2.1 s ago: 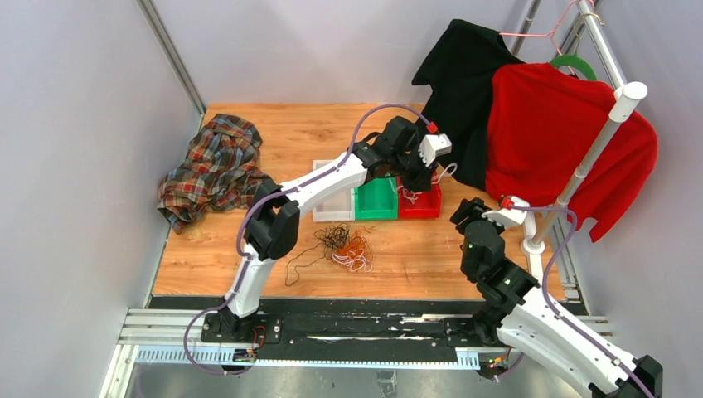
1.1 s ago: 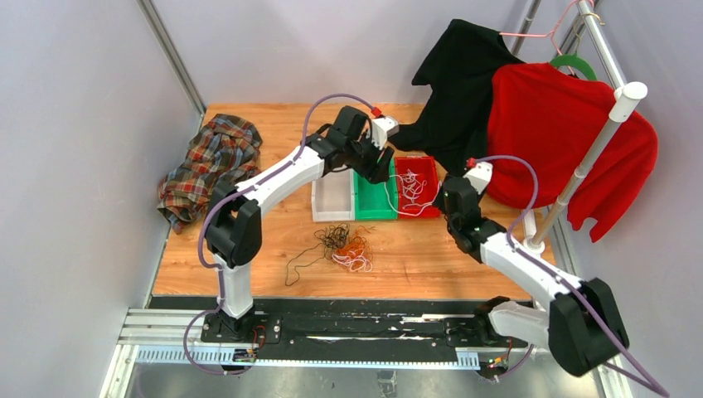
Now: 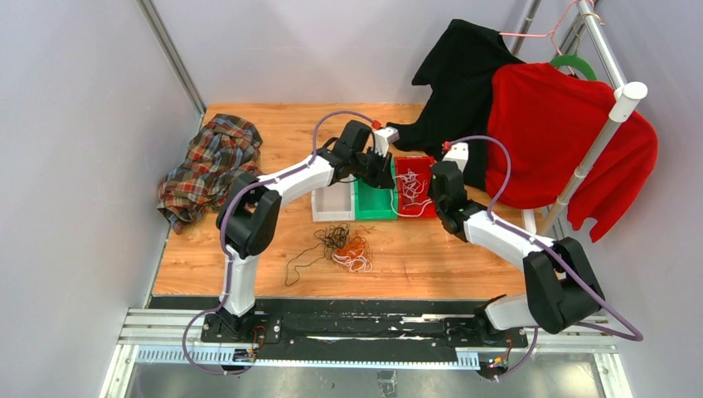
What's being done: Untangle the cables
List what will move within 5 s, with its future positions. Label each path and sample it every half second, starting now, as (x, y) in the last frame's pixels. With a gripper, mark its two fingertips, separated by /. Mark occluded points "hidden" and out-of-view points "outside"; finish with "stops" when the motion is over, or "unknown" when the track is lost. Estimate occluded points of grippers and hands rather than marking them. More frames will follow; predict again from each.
robot's left gripper: (394, 186)/(394, 187) (396, 181)/(398, 182) (381, 190)/(391, 192) (390, 195)/(390, 195) (405, 174)/(405, 174) (414, 181)/(414, 181) (412, 178)/(418, 183) (392, 163)/(409, 181) (342, 229)/(347, 252) (344, 252)/(343, 272) (342, 250)/(342, 250)
robot's right gripper: (438, 178)/(438, 178) (416, 173)/(417, 173) (415, 178)/(416, 178) (415, 176)/(417, 176) (412, 166)/(430, 167) (448, 169)/(468, 175) (460, 174)/(480, 182) (449, 174)/(472, 182) (408, 207)/(431, 207) (410, 210)/(429, 210) (410, 209)/(423, 209)

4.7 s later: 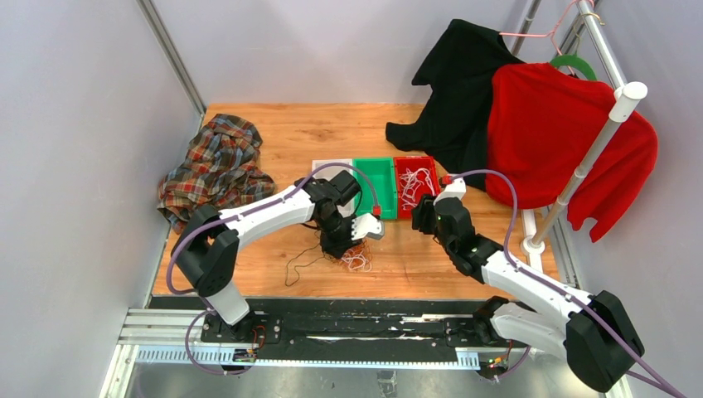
white cable: (356, 259) (356, 252) (357, 245) (358, 235) (363, 206) (340, 163) (316, 123) (308, 118) (309, 121) (281, 94) (247, 43)
orange cable: (351, 251) (352, 249) (353, 248) (354, 247) (358, 253) (356, 243) (350, 227) (336, 210) (333, 213) (337, 225) (346, 242)
thin black cable: (331, 240) (331, 240) (331, 240) (331, 240) (331, 240) (328, 240) (324, 239) (317, 239) stops
robot's left gripper: (341, 256)/(341, 259) (348, 239)/(348, 239) (350, 228)/(350, 228) (353, 213)/(353, 213) (348, 157)/(348, 157) (309, 68)/(309, 68) outside outside outside outside outside
robot's right gripper: (413, 210)/(426, 210) (394, 209)/(414, 206) (363, 222)/(377, 210) (346, 228)/(358, 219) (356, 247)/(368, 239) (362, 254)/(375, 248) (367, 249)/(381, 242) (350, 231)/(368, 219) (328, 220)/(340, 211) (338, 239)/(339, 239) (351, 255)/(357, 250)

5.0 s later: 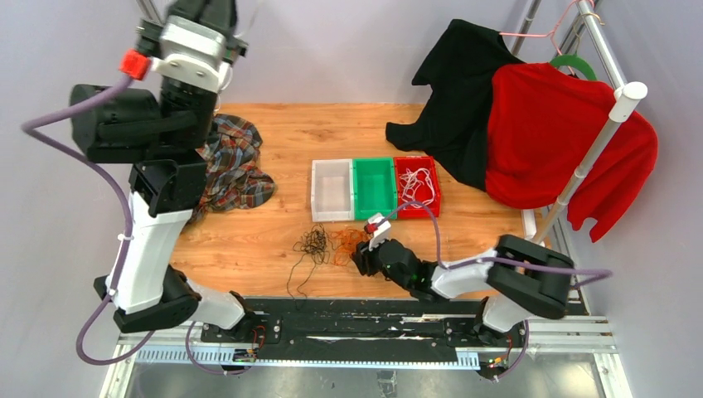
white cable: (244, 38) (403, 135) (393, 148) (428, 137) (424, 156) (418, 178) (416, 186) stops
robot's left gripper: outside (349, 42)/(349, 42) (418, 73)/(418, 73) (427, 68)/(427, 68) (438, 91)/(438, 91) (431, 122)/(431, 122) (425, 155)/(425, 155) (419, 178)/(419, 178) (407, 152)/(415, 181) (323, 159)/(336, 187) (297, 225)/(307, 244)
robot's right gripper: (350, 254)/(358, 248) (389, 212)/(409, 208) (445, 194)/(464, 200) (445, 196)/(463, 201) (450, 198)/(467, 203) (453, 198)/(471, 204) (463, 198)/(479, 205) (461, 198)/(478, 205) (459, 198)/(477, 204) (414, 202)/(433, 202) (358, 234)/(374, 225)

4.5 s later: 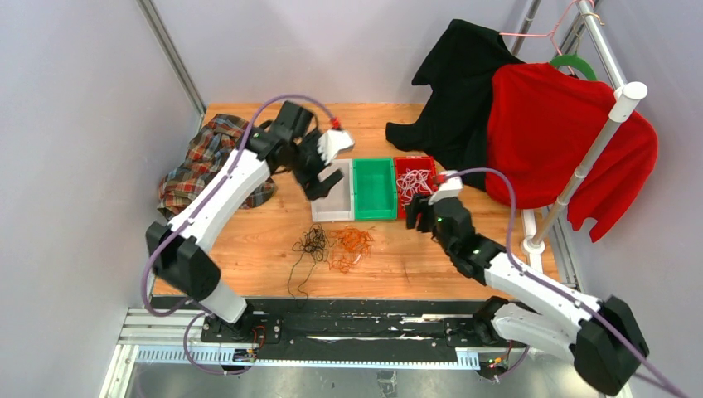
thin black cable: (314, 243) (314, 243) (314, 243) (314, 243) (314, 243) (314, 243) (315, 242) (321, 234) (327, 226) (334, 221) (328, 201)
black cable bundle: (311, 251) (311, 251) (311, 251) (311, 251) (311, 251) (311, 251) (312, 250) (320, 243) (328, 236) (341, 234) (361, 248)
robot's left gripper: (315, 168)/(329, 195) (298, 224)/(308, 242) (304, 225)/(310, 233) (308, 233)/(308, 233) (309, 209)/(313, 214) (303, 231)/(312, 237) (308, 232)/(308, 232) (320, 210)/(320, 210) (323, 216)/(323, 216) (323, 219)/(323, 219) (319, 180)/(319, 180)
robot's right gripper: (406, 207)/(425, 205) (356, 235)/(372, 226) (362, 245)/(373, 239) (362, 237)/(376, 231) (350, 219)/(370, 209) (353, 223)/(372, 213) (356, 224)/(372, 215) (345, 223)/(365, 211) (324, 217)/(343, 203) (330, 214)/(338, 208) (358, 238)/(364, 236)

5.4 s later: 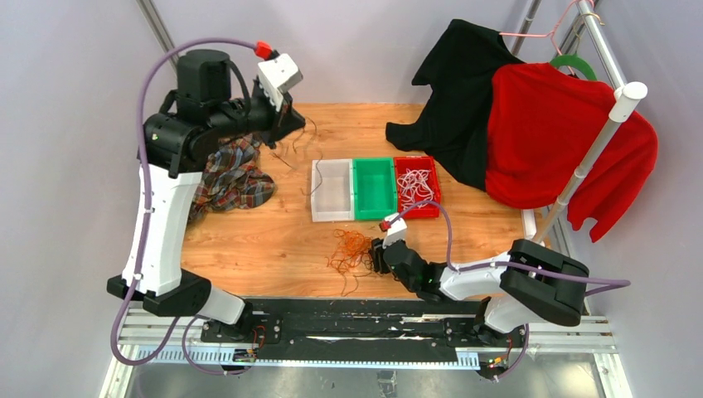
thin black cable: (303, 154) (306, 134) (314, 144) (321, 154) (327, 174) (329, 190) stops
robot's left gripper: (306, 123)/(306, 123) (294, 95)/(294, 95) (313, 147)/(313, 147) (317, 145)/(317, 145) (321, 138)/(321, 138) (333, 164)/(333, 164) (336, 179)/(336, 179) (328, 161)/(342, 179) (330, 161)/(347, 184) (351, 226)/(357, 245) (352, 233)/(353, 241)
robot's right gripper: (370, 250)/(379, 246) (374, 250)/(387, 245) (372, 232)/(393, 225) (377, 228)/(398, 223) (379, 229)/(399, 223) (383, 226)/(404, 221) (387, 224)/(408, 219) (389, 223)/(409, 219) (389, 223)/(409, 219) (395, 236)/(413, 232) (397, 248)/(414, 244)

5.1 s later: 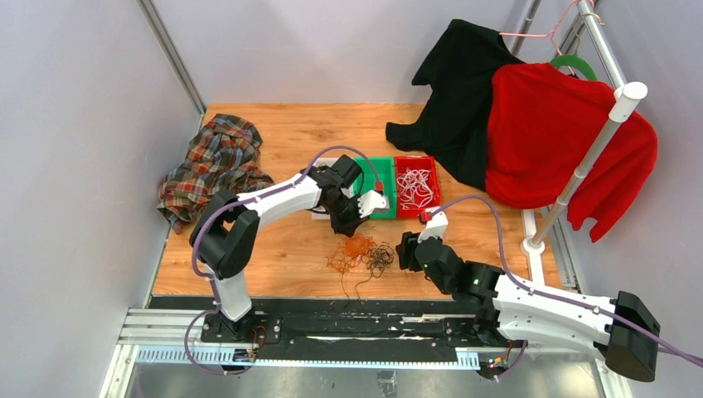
orange cable: (353, 252) (355, 232) (346, 234) (361, 233) (377, 232) (374, 230) (367, 235) stops
robot's left gripper: (352, 236)/(352, 236) (350, 221)/(350, 221) (349, 217)/(349, 217) (347, 221)/(347, 221) (345, 214)/(347, 230) (356, 207)/(366, 230) (368, 204)/(375, 215) (371, 212)/(371, 212) (367, 204)/(371, 213) (369, 214)/(370, 216) (367, 209)/(370, 221)
robot's right gripper: (398, 246)/(414, 242) (382, 229)/(404, 222) (351, 215)/(370, 205) (371, 219)/(372, 219) (386, 224)/(387, 223) (381, 220)/(381, 220) (375, 224)/(376, 223) (374, 224)/(375, 224) (373, 226)/(373, 225) stops

